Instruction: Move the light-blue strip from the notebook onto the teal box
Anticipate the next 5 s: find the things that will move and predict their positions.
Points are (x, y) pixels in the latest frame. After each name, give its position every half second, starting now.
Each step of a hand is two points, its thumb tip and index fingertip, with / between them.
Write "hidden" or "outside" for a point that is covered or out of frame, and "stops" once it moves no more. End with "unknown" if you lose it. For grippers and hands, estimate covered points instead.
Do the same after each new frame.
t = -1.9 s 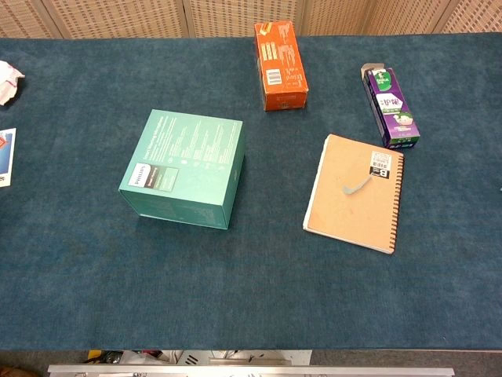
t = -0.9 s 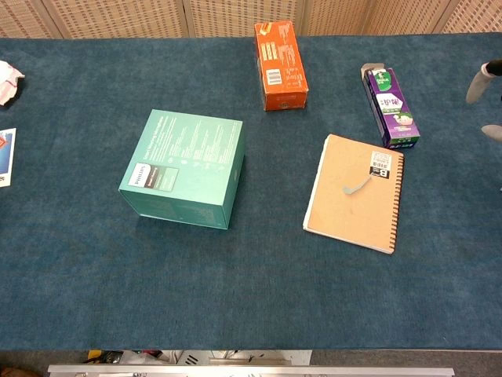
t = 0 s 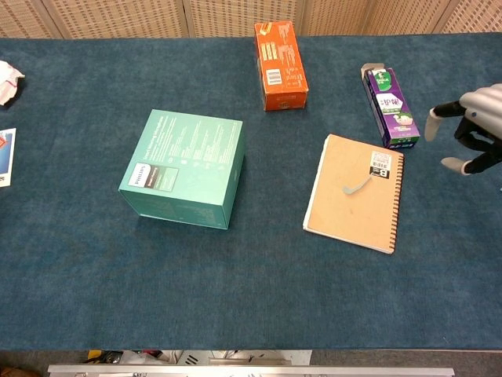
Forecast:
light-blue paper strip: (357, 186) (357, 186) (356, 186) (355, 186) (355, 186) (355, 186) (351, 176) (335, 142) (283, 130) (238, 133) (212, 130)
right robot hand: (442, 161)/(429, 140) (396, 181)/(387, 169) (378, 185)/(369, 170) (368, 187)/(361, 177) (365, 184)/(361, 180) (366, 182)/(363, 179) (362, 176)/(361, 172) (346, 142)/(344, 139) (294, 129)/(292, 125) (250, 133)/(247, 129) (225, 130)/(222, 126)

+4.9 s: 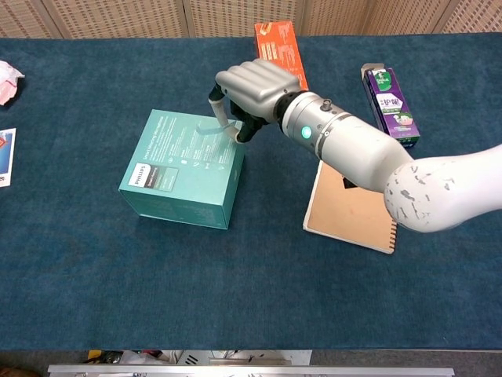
light-blue paper strip: (215, 130) (200, 131) (192, 138) (195, 142) stops
right robot hand: (228, 130)/(225, 126) (213, 132)/(210, 127) (203, 133)/(200, 129) (199, 133)/(196, 130) (230, 103)/(226, 100) (342, 79)/(338, 76) (434, 65)/(429, 64) (458, 70)/(454, 70) (471, 72)/(466, 73) (480, 71)/(475, 72) (488, 69)/(482, 69)
left robot hand: outside outside outside outside outside outside (28, 130)/(71, 100) (85, 133)/(128, 118) (138, 139)/(177, 131) (157, 149)/(193, 143) (159, 157)/(193, 154)

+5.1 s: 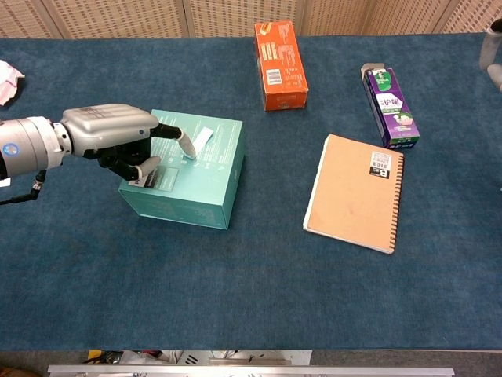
right robot hand: (489, 68)/(484, 68) (491, 66)/(485, 66) (492, 65)/(486, 66) (490, 67)/(484, 68) (490, 68)/(485, 68) (492, 67)/(487, 67) (495, 66)/(489, 67) (495, 66)/(489, 67) (495, 66)/(489, 68) (499, 66)/(493, 66) (500, 65)/(498, 64)
left robot hand: (158, 159)/(193, 156) (156, 161)/(191, 158) (153, 160)/(188, 158) (147, 160)/(184, 157) (146, 161)/(183, 159) (147, 162)/(184, 160) (149, 165)/(185, 163) (147, 164)/(182, 162) (145, 163)/(180, 162) (148, 166)/(185, 163) (149, 161)/(186, 159)

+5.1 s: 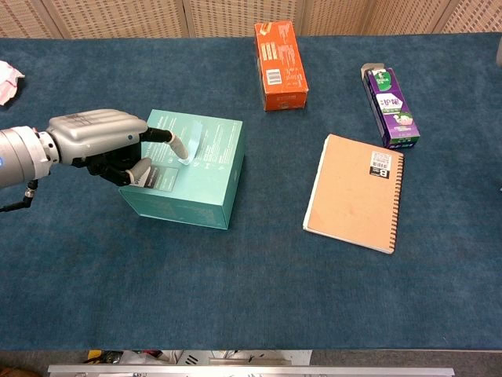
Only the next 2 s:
left robot hand: (149, 160)/(186, 158) (154, 162)/(189, 160) (153, 159)/(188, 156) (132, 142)/(169, 137) (75, 118)/(113, 102)

